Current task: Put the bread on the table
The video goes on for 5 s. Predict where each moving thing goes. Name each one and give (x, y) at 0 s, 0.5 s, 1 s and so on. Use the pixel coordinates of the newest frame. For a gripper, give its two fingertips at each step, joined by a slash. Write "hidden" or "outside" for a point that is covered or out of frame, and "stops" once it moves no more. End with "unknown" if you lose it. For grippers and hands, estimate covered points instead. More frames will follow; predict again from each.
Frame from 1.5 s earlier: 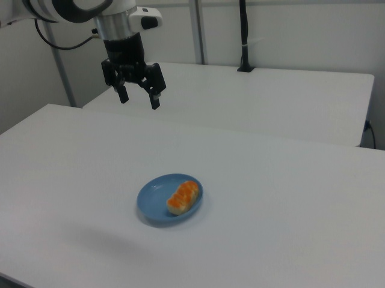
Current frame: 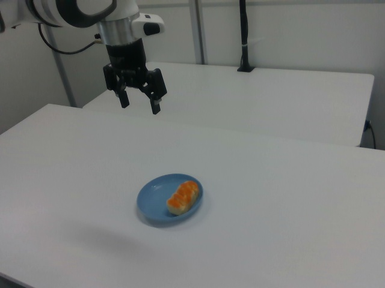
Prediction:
orange-topped bread roll: (183, 198) (183, 198) (183, 198) (183, 198) (183, 198) (183, 198) (181, 198) (181, 192) (183, 176) (185, 159) (186, 152)
gripper: (156, 112)/(128, 107) (156, 112)/(128, 107) (156, 115)/(128, 109) (159, 136)/(131, 129) (178, 166)/(152, 159) (187, 183)/(162, 176) (188, 196)/(163, 189) (182, 199)/(171, 196) (183, 169)/(179, 168) (181, 156)/(178, 155) (185, 154)/(182, 153)

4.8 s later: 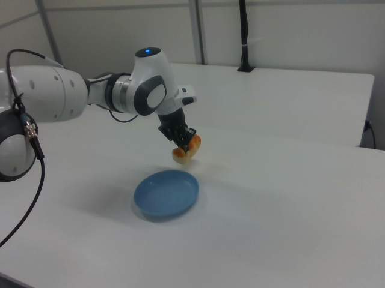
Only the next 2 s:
orange-topped bread roll: (186, 149) (186, 155) (185, 158) stops
gripper: (185, 152)/(183, 151) (183, 161)/(181, 160) (193, 159)/(176, 156) (195, 146)/(175, 142) (177, 121)/(155, 114)

